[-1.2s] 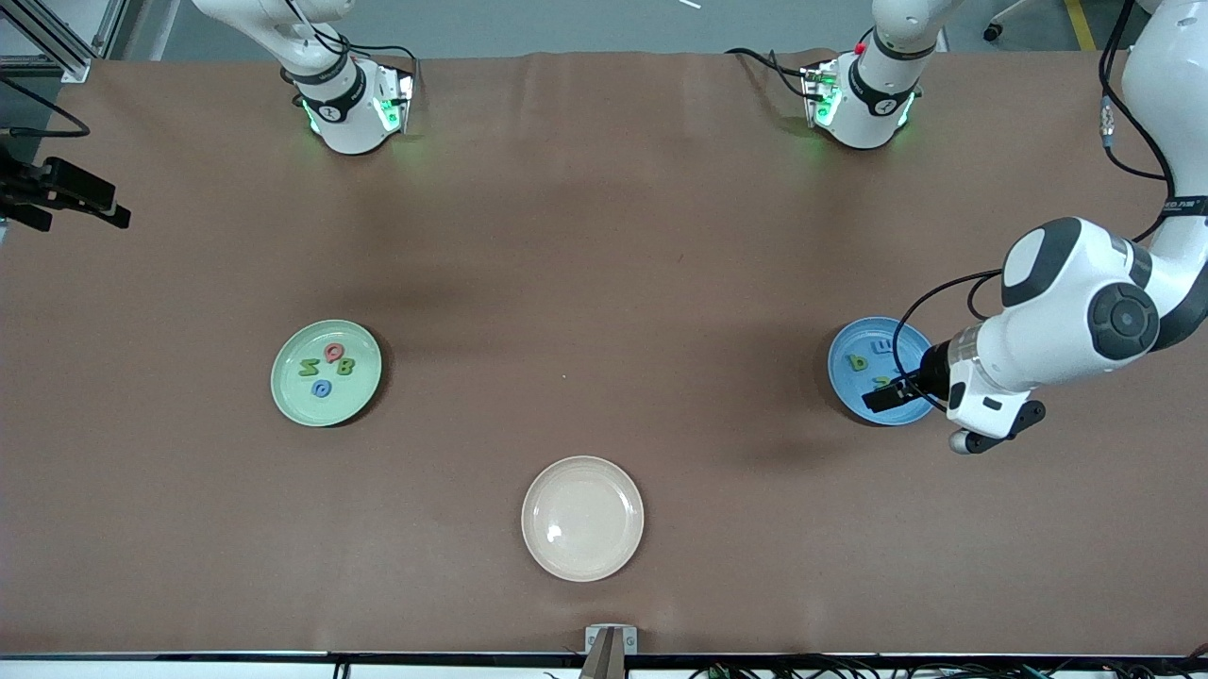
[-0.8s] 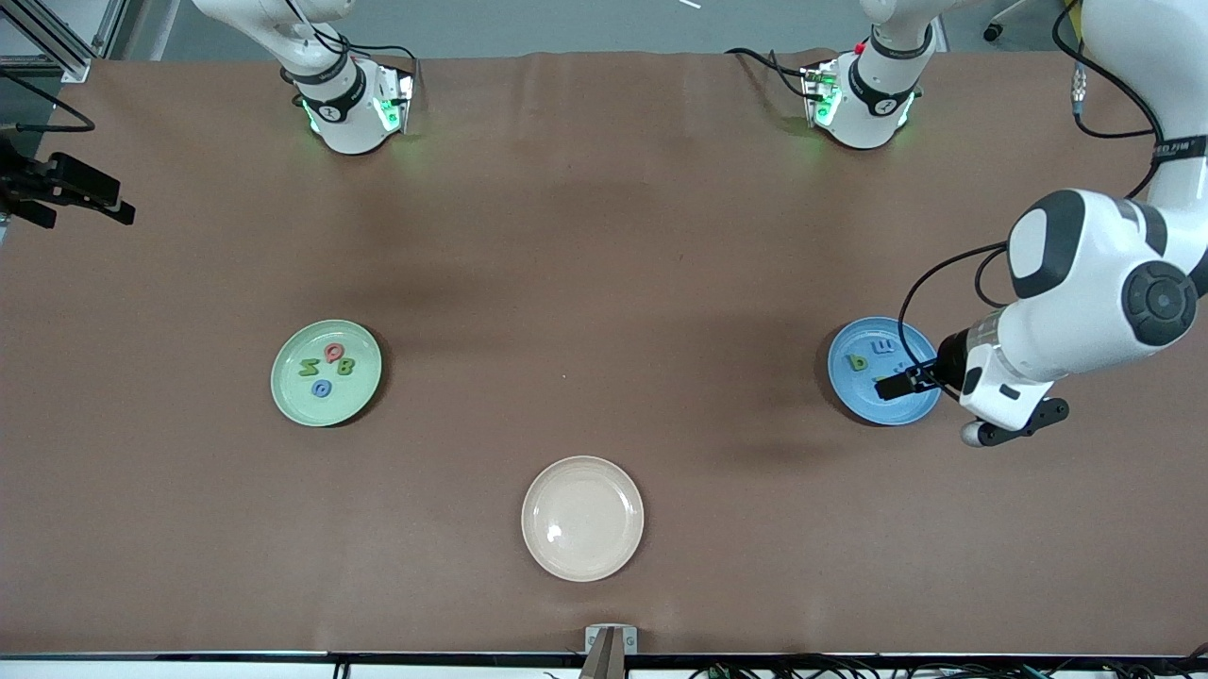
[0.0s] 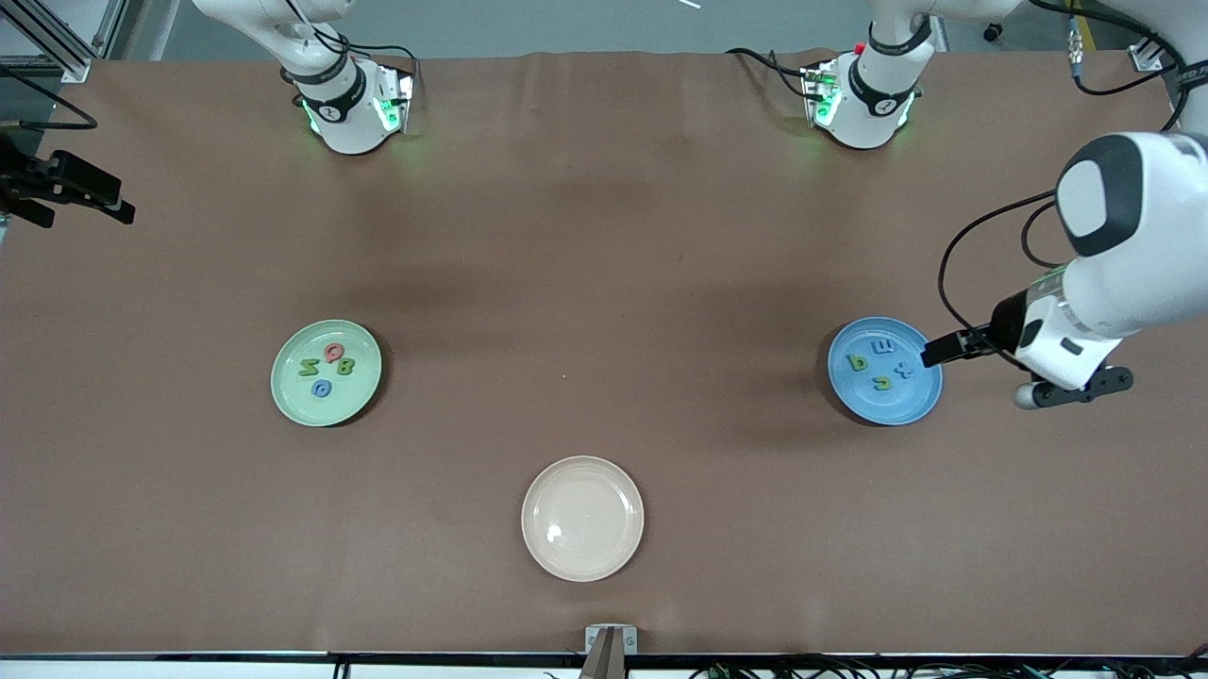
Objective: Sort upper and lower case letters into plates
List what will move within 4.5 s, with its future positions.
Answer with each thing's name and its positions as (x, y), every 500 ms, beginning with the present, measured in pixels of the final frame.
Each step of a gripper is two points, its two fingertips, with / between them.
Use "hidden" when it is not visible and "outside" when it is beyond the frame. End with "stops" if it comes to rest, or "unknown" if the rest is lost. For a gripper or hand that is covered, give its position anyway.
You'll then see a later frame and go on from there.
robot's left gripper: (925, 363)/(980, 351) (1004, 329)/(1067, 317) (1071, 253)/(1144, 248) (1082, 223)/(1158, 220) (1081, 224)/(1159, 219) (1075, 225)/(1154, 220) (1073, 251)/(1152, 247) (1073, 283)/(1156, 281) (1079, 275)/(1164, 274) (1076, 265)/(1161, 264)

